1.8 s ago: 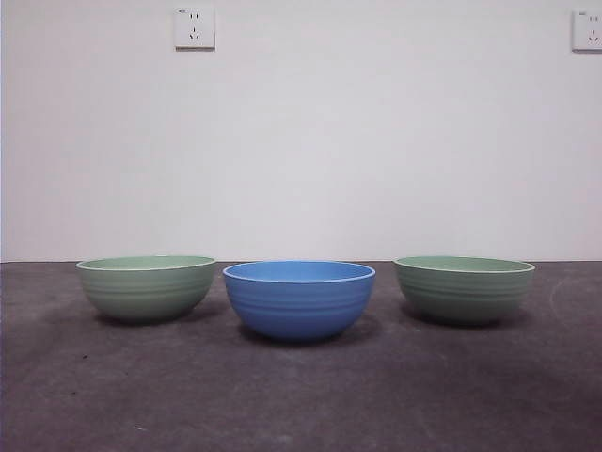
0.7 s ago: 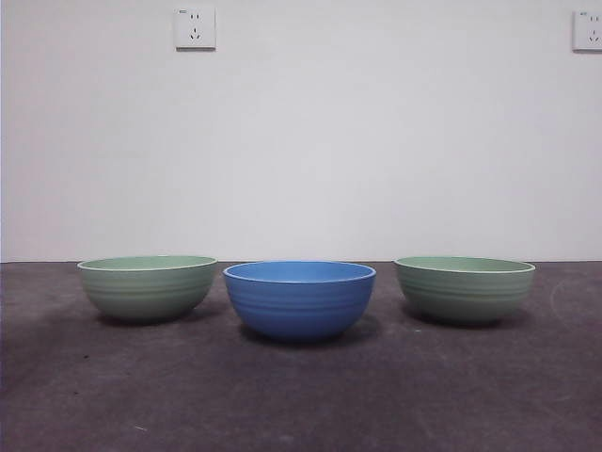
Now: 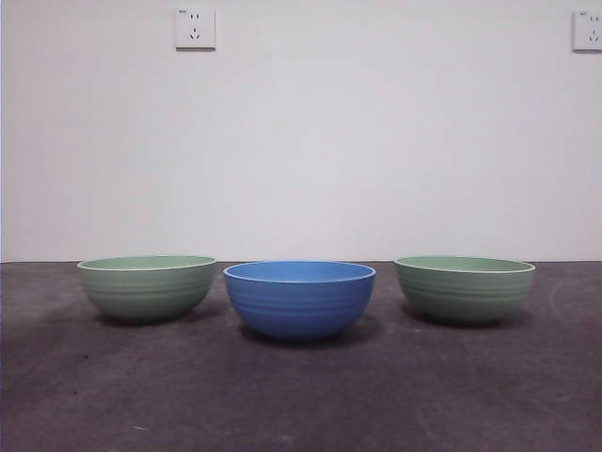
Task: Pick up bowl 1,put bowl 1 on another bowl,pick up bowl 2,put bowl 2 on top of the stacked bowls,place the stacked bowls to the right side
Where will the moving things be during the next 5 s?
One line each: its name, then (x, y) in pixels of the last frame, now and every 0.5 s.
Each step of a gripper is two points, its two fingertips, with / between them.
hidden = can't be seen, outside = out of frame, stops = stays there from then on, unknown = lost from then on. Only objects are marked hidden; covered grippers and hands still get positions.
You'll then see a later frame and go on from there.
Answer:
green bowl: (465, 290) (465, 290) (465, 290) (465, 290) (467, 289) (463, 269) (409, 210) (306, 212) (294, 274) stops
left gripper: outside outside outside outside outside outside outside outside outside (3, 159)/(75, 121) (55, 246)/(129, 229)
right gripper: outside outside (517, 127)/(600, 164) (495, 230)/(586, 264) (513, 257)/(558, 276) (521, 262)/(532, 267) (465, 207)/(474, 208) (361, 207)/(370, 208) (346, 259)/(371, 263) (400, 66)/(437, 82) outside

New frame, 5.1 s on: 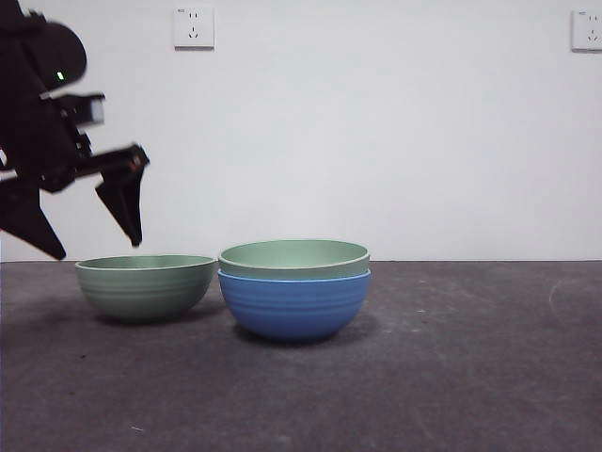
green bowl: (295, 278) (295, 278) (295, 278) (295, 278) (295, 278) (295, 278) (295, 278) (295, 278) (295, 278) (287, 276) (378, 245)
green bowl: (147, 288) (147, 288) (162, 276) (234, 226) (282, 222) (293, 260) (293, 260) (293, 260) (293, 260) (288, 253) (379, 224)
blue bowl: (295, 300) (295, 300) (295, 300) (295, 300) (294, 300) (295, 300) (295, 300) (295, 300) (295, 300) (286, 300) (377, 266)
left gripper: (62, 258)/(136, 245) (76, 272)/(114, 267) (105, 263)/(111, 261) (175, 212)/(182, 211) (221, 204)/(229, 203) (219, 207)/(241, 202) (164, 66)/(217, 41) outside outside outside outside
right gripper: outside outside outside outside outside outside (404, 39)/(488, 85) (328, 207)/(407, 242) (326, 266)/(373, 288) (342, 275)/(362, 282) (429, 238)/(447, 245)

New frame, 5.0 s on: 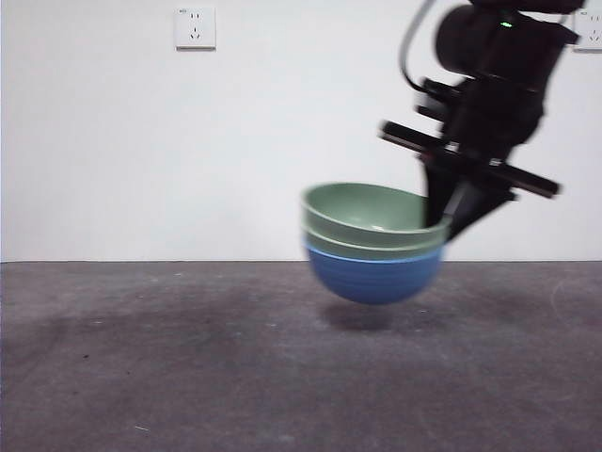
green bowl: (374, 244) (461, 267) (471, 270) stops
green bowl: (375, 223) (460, 247) (471, 255) stops
blue bowl: (373, 266) (461, 285) (471, 288) stops
right gripper: (425, 237)/(444, 244) (509, 260)/(529, 264) (502, 264)/(554, 284) (526, 165)/(592, 187) outside outside outside outside outside outside outside

